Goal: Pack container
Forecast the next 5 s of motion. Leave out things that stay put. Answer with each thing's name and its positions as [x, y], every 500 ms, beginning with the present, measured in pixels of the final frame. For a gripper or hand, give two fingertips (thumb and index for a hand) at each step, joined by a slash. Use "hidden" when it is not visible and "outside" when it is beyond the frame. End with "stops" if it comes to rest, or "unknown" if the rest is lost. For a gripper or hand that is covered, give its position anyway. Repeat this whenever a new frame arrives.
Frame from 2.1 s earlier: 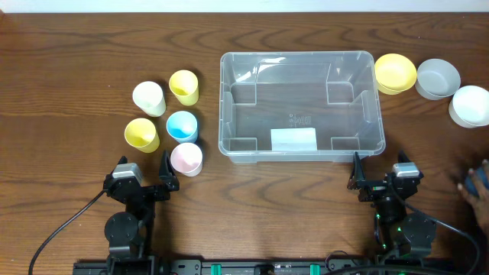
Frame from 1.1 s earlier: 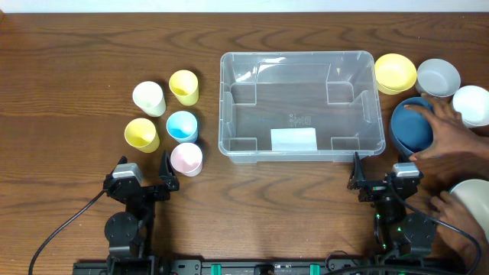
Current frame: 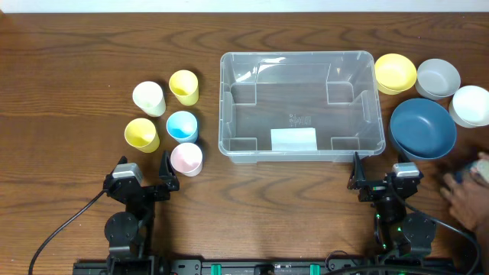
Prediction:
large dark blue bowl: [423, 129] [419, 123] [415, 118] stops
large dark blue bowl: [485, 191] [473, 181] [461, 171] [455, 169] stops
large cream bowl: [487, 185] [487, 168] [487, 150] [487, 141] stops
hand on the left: [478, 180]/[465, 173] [470, 185]/[448, 180] [462, 190]/[431, 187] outside outside outside outside outside outside outside outside

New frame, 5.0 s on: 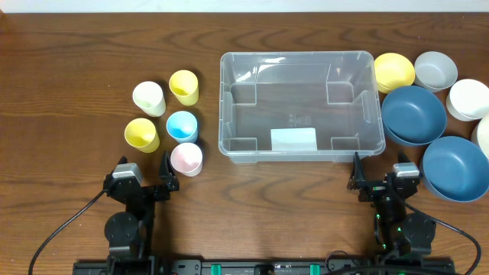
robot's right gripper: [356, 153]/[398, 151] [356, 153]/[398, 151] [356, 153]/[398, 151] [356, 153]/[397, 150] [350, 153]/[392, 144] [369, 129]/[415, 127] [408, 98]/[444, 120] [452, 147]/[466, 189] [462, 169]/[465, 210] [447, 173]/[446, 210] [438, 195]/[438, 198]

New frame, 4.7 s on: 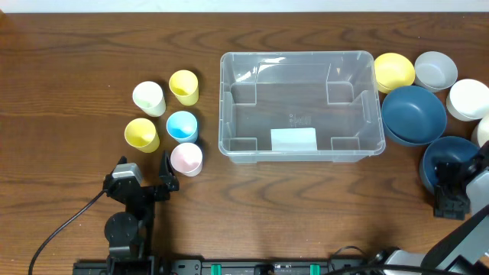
large dark blue bowl: [455, 169] [442, 164] [471, 151] [468, 106] [369, 52] [282, 66] [265, 82] [262, 89] [262, 93] [263, 97] [263, 99]
robot's right gripper: [441, 178]/[440, 209] [437, 198]/[437, 198] [448, 202]/[448, 202] outside [355, 65]/[355, 65] [293, 81]/[293, 81] [289, 93]/[289, 93] [282, 103]/[284, 105] [275, 101]/[291, 109] [324, 45]/[362, 61] [419, 100]/[445, 135]

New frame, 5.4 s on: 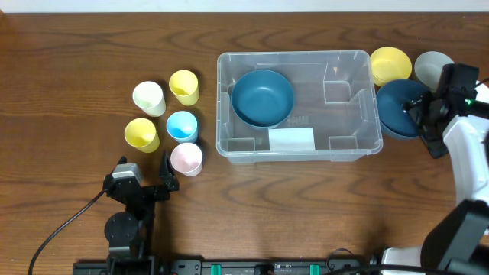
large dark blue bowl: [407, 108] [407, 108] [408, 109] [412, 98] [405, 44] [354, 58] [303, 72] [262, 85] [262, 92] [261, 96] [261, 96]
robot's right gripper: [415, 111]/[435, 144] [407, 120]/[424, 149] [413, 137]/[413, 137] [444, 122]/[444, 122] [389, 56]/[389, 56] [301, 75]/[301, 75] [288, 90]/[288, 90] [286, 94]/[289, 96] [279, 90]/[296, 98] [403, 40]/[439, 71] outside

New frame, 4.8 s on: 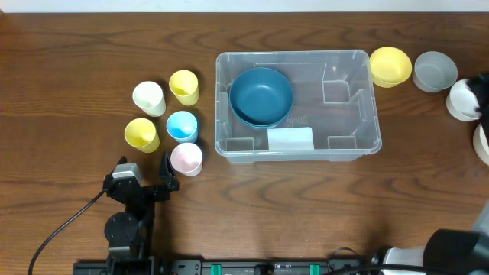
large cream bowl: [487, 141] [487, 141] [487, 141] [487, 141] [487, 141] [487, 149] [487, 143] [472, 89] [384, 30] [292, 57] [266, 75]
robot's right gripper: [487, 100]/outside outside outside outside outside outside outside outside [362, 44]/[362, 44] [296, 74]/[296, 74] [282, 94]/[283, 94]

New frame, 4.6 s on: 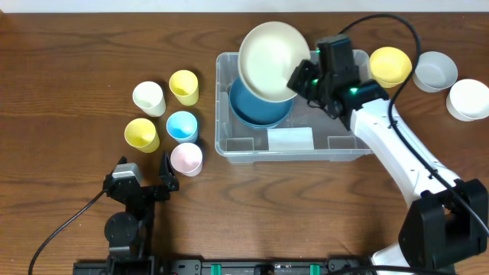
large cream bowl: [274, 62] [264, 78] [258, 89] [258, 92] stops
small white bowl: [468, 100] [468, 100] [468, 100] [468, 100] [468, 100] [468, 100] [468, 100] [468, 100] [468, 100] [469, 107] [476, 125]
robot's right gripper: [291, 79]/[291, 79] [282, 96]/[283, 97] [275, 92]/[288, 101] [269, 75]/[289, 85] [292, 52]/[325, 66] [433, 56]/[464, 88] [479, 94]/outside [474, 111]/[487, 144] [476, 111]/outside [470, 124]/[478, 140] [486, 147]/[486, 147]

